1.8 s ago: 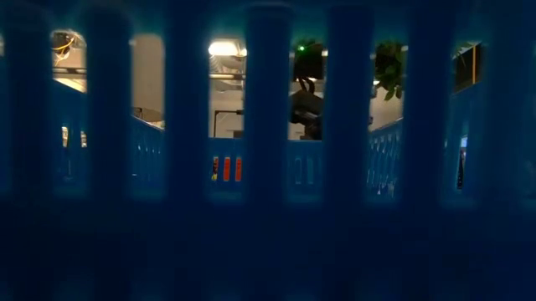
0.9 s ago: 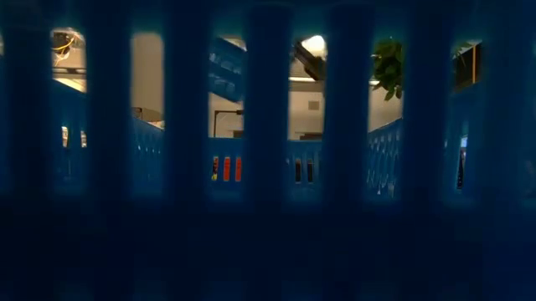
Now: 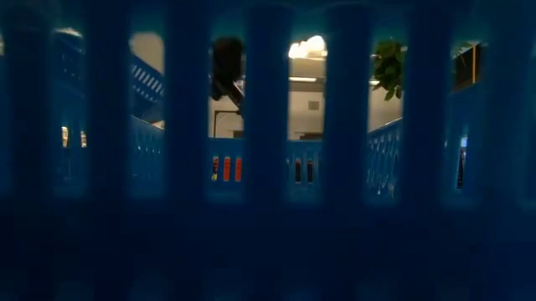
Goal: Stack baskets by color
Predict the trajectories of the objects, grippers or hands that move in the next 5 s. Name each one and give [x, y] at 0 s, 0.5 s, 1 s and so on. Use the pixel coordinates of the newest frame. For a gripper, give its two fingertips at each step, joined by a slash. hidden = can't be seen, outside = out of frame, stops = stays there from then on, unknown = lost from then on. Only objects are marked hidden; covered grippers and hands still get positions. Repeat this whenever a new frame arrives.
blue plastic basket: [120, 89] [127, 121] [124, 134] [123, 127] [121, 120] [119, 140] [115, 161] [114, 169] stops
right gripper: [176, 110]/[180, 113] [178, 125]/[189, 139] [172, 109]/[194, 145] [175, 113]/[190, 136] [179, 118]/[186, 127] [175, 112]/[188, 130] [177, 117]/[188, 128] outside outside outside outside

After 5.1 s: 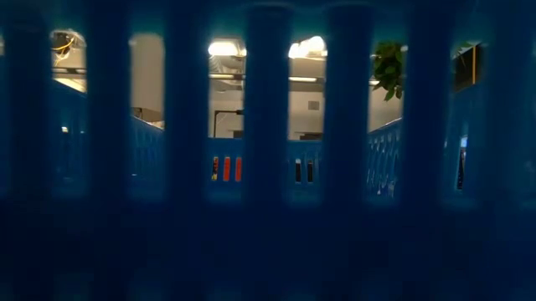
blue plastic basket: [114, 169] [114, 169] [114, 169] [114, 169] [114, 169] [114, 169] [115, 169] [121, 169] [128, 169] stops
blue plastic basket: [268, 155] [268, 155] [268, 155] [268, 155] [268, 155] [228, 98] [173, 29] [166, 57] [158, 85] [145, 96] [146, 97]
blue plastic basket: hidden hidden hidden hidden hidden hidden [114, 176] [121, 176] [127, 176] stops
right gripper: outside outside [233, 81]/[283, 79] [234, 116]/[281, 113] [237, 169]/[273, 165] outside outside outside outside [188, 118]/[193, 120] [185, 119]/[190, 121]

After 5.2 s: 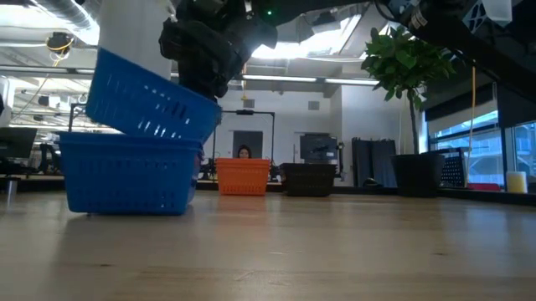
blue plastic basket: [131, 170] [131, 170] [131, 170] [131, 170] [136, 163] [144, 152] [188, 162] [214, 171] [214, 171] [225, 172] [261, 174]
blue plastic basket: [152, 101] [137, 146] [131, 164] [131, 164] [135, 158] [141, 147] [186, 156] [214, 165] [214, 165] [225, 166] [261, 170]
blue plastic basket: [131, 177] [131, 177] [131, 177] [131, 177] [137, 170] [147, 159] [189, 168] [214, 178] [214, 178] [225, 179] [261, 180]
right gripper: [183, 120]/[188, 122] [165, 117]/[171, 124] [144, 83]/[150, 93] [92, 72]/[98, 75] [85, 92]/[91, 90] [121, 111]/[126, 112] [143, 135]/[159, 138] [188, 105]/[219, 107] [234, 123]/[258, 122] [264, 161]/[276, 160] [282, 173]/[289, 172]

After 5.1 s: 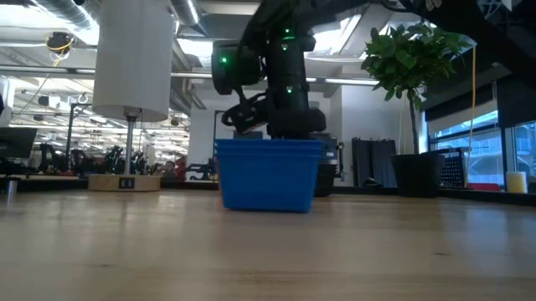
blue plastic basket: [269, 175] [278, 175] [284, 176] stops
blue plastic basket: [269, 171] [278, 171] [284, 171] stops
blue plastic basket: [269, 181] [278, 181] [284, 181] stops
right gripper: [285, 174]/[291, 174] [260, 135]/[265, 136] [250, 76]/[255, 78] [258, 22]/[263, 25] outside outside outside outside outside [448, 0]/[456, 0] [448, 0]/[456, 0]
left gripper: outside outside outside outside outside outside outside outside outside [113, 0]/[111, 0] [130, 13]/[129, 19]

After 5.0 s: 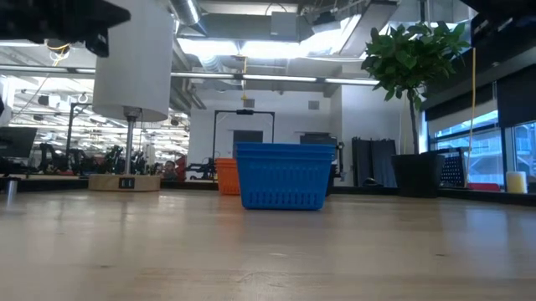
right gripper: [448, 0]/[456, 0] [437, 23]/[442, 27] [438, 38]/[442, 41] [437, 56]/[442, 58] stops
left gripper: [130, 13]/[129, 19] [137, 39]/[136, 45] [137, 46]/[136, 52] [137, 66]/[136, 71] [137, 72]/[136, 77] stops

